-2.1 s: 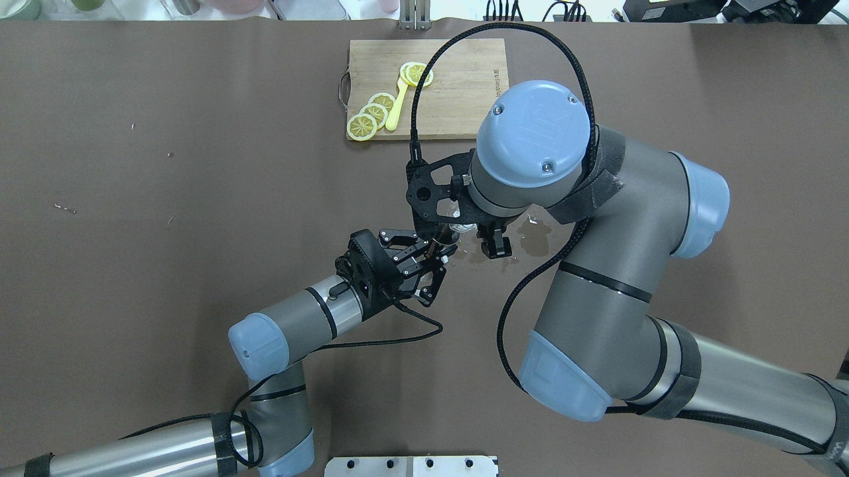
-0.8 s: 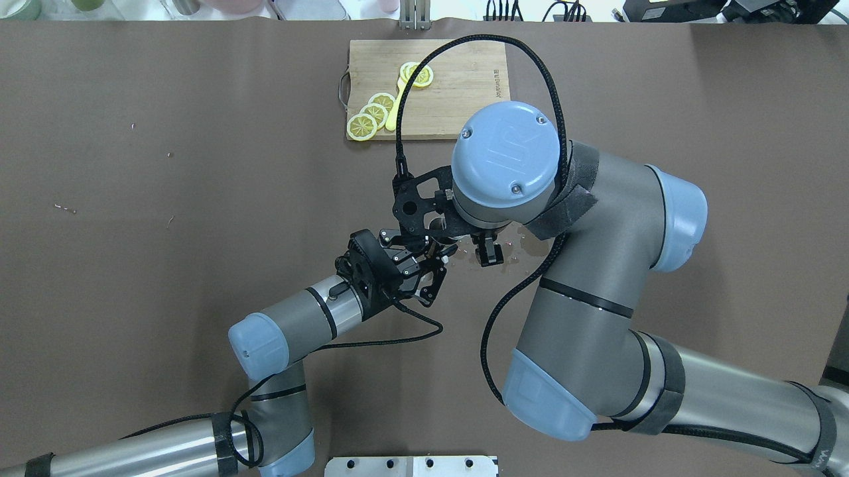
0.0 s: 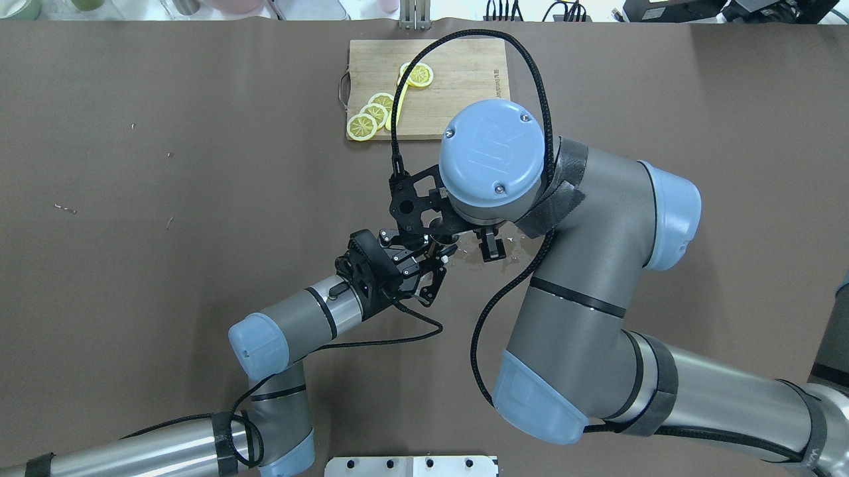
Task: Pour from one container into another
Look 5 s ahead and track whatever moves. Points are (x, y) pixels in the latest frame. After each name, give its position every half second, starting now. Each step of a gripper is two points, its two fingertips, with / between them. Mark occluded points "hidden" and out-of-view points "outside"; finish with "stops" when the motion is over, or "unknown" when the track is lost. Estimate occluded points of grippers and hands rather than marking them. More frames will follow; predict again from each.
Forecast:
clear glass measuring cup: (455, 231) (453, 231) hidden hidden hidden hidden (451, 222) (460, 200) (497, 175) (543, 151) (593, 144)
robot's right gripper: (485, 233)/(477, 201) (486, 231)/(478, 200) (479, 230)/(471, 199) (479, 230)/(471, 200) (480, 230)/(472, 199) (479, 230)/(471, 198) (476, 231)/(468, 198) (480, 221)/(473, 187) (509, 191)/(504, 156) (549, 178)/(546, 144) (590, 172)/(586, 140)

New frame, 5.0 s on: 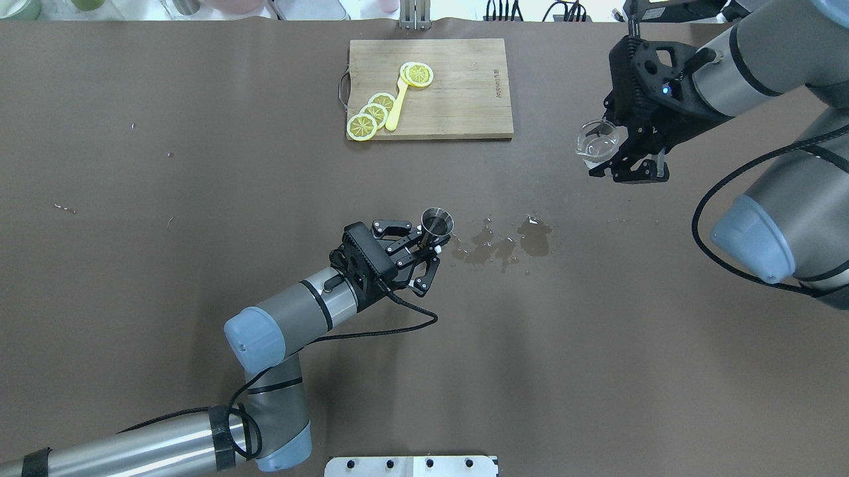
steel jigger: (435, 229) (421, 212) (401, 173) (340, 115) (293, 82) (267, 73) (248, 72) (237, 60) (215, 55) (174, 37) (153, 37)
clear glass measuring cup: (597, 143) (625, 148) (651, 161) (664, 171) (673, 176) (674, 186) (667, 202) (660, 204) (655, 208) (650, 216) (648, 219)
robot's left gripper: (442, 228)/(449, 237) (429, 214)/(436, 223) (409, 174)/(417, 182) (348, 113)/(355, 122) (297, 79)/(305, 87) (278, 80)/(286, 88) (259, 79)/(268, 86) (250, 62)/(259, 69) (226, 60)/(236, 65) (192, 41)/(203, 42) (172, 37)/(182, 36)
robot's right gripper: (592, 172)/(589, 140) (616, 174)/(613, 143) (638, 182)/(636, 153) (651, 191)/(651, 164) (658, 193)/(660, 167) (661, 201)/(664, 177) (652, 217)/(655, 193) (645, 217)/(649, 194) (639, 220)/(644, 198) (637, 226)/(642, 204) (638, 228)/(643, 206)

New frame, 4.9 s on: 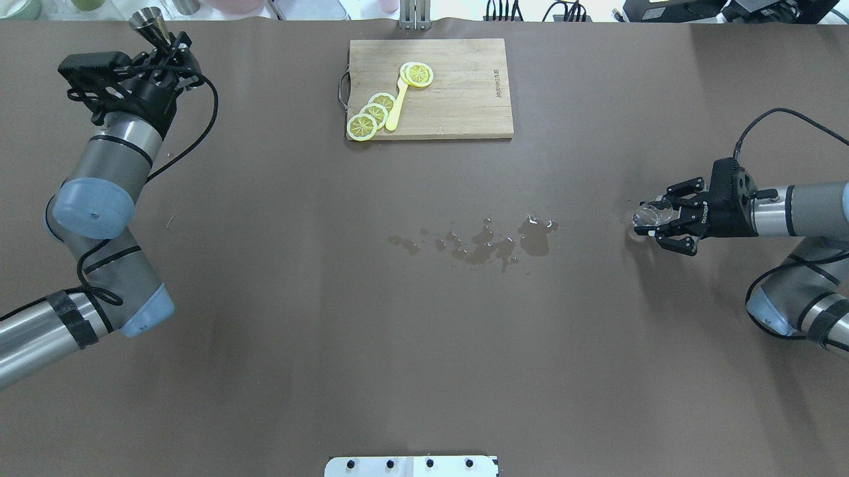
steel jigger: (158, 36) (135, 42) (122, 47) (110, 52) (101, 61) (98, 74) (95, 88) (94, 104) (102, 115) (109, 108) (113, 96)
clear glass measuring cup: (649, 219) (648, 220) (638, 219) (627, 217) (620, 216) stops
robot's left gripper: (176, 37)/(187, 36) (150, 40)/(161, 37) (123, 39)/(133, 35) (108, 52)/(119, 47) (100, 53)/(111, 47) (104, 64)/(115, 59) (93, 81)/(104, 76) (85, 103)/(95, 98) (94, 112)/(104, 106) (100, 102)/(110, 96) (108, 92)/(117, 86)
robot's right gripper: (638, 228)/(643, 206) (638, 229)/(643, 207) (622, 224)/(628, 203) (610, 226)/(616, 205) (609, 227)/(615, 203) (611, 235)/(622, 195) (609, 232)/(619, 191) (608, 219)/(620, 177) (622, 192)/(636, 150) (646, 162)/(665, 123) (671, 147)/(699, 114)

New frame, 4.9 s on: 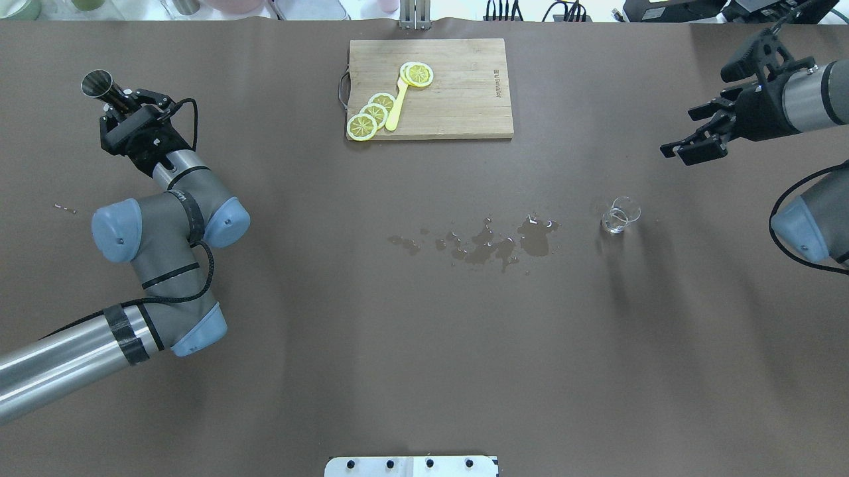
steel jigger: (110, 95) (124, 97) (130, 109) (137, 123) (145, 129) (151, 134) (157, 138) (159, 140) stops
robot's left gripper: (105, 93)/(114, 86) (121, 95)/(130, 88) (126, 108)/(134, 102) (132, 124)/(141, 117) (139, 128)/(147, 122) (144, 132)/(153, 126) (148, 137)/(157, 131) stops
robot's right gripper: (665, 149)/(691, 114) (711, 138)/(747, 113) (768, 139)/(815, 125) (815, 153)/outside (824, 167)/outside stops

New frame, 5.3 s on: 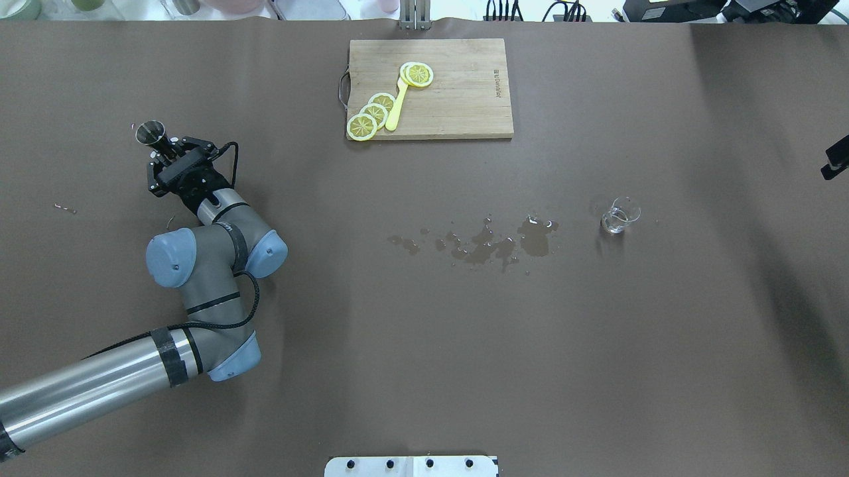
robot's left gripper: (152, 143)/(162, 135) (150, 145)/(166, 135) (148, 146)/(165, 134) (135, 158)/(176, 129) (136, 157)/(177, 128) (138, 154)/(179, 125) (139, 151)/(181, 122) (144, 150)/(188, 122) (138, 154)/(183, 125) (109, 150)/(159, 120) (109, 140)/(160, 109)
robot's right gripper: (833, 174)/outside outside outside outside stops

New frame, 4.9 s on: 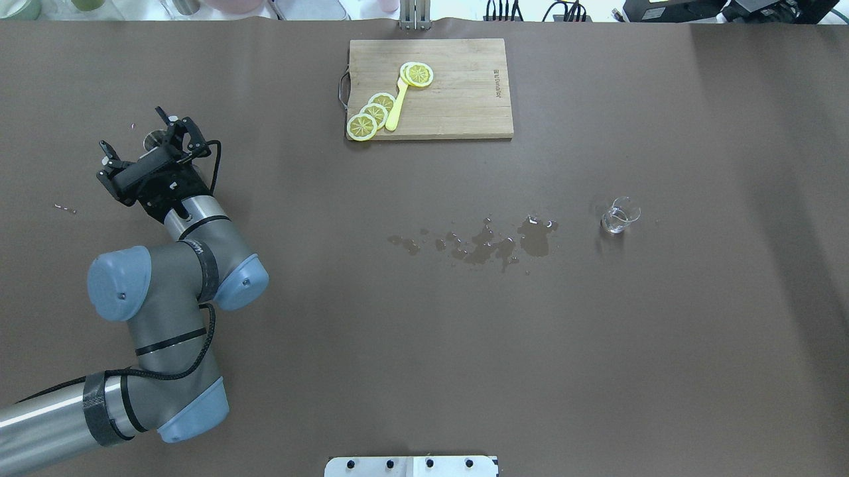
robot's left gripper: (107, 141)/(158, 111) (114, 133)/(163, 100) (118, 119)/(168, 88) (119, 99)/(172, 72) (123, 88)/(177, 63) (119, 73)/(176, 52) (113, 57)/(171, 37) (103, 37)/(163, 19) (89, 6)/outside outside outside

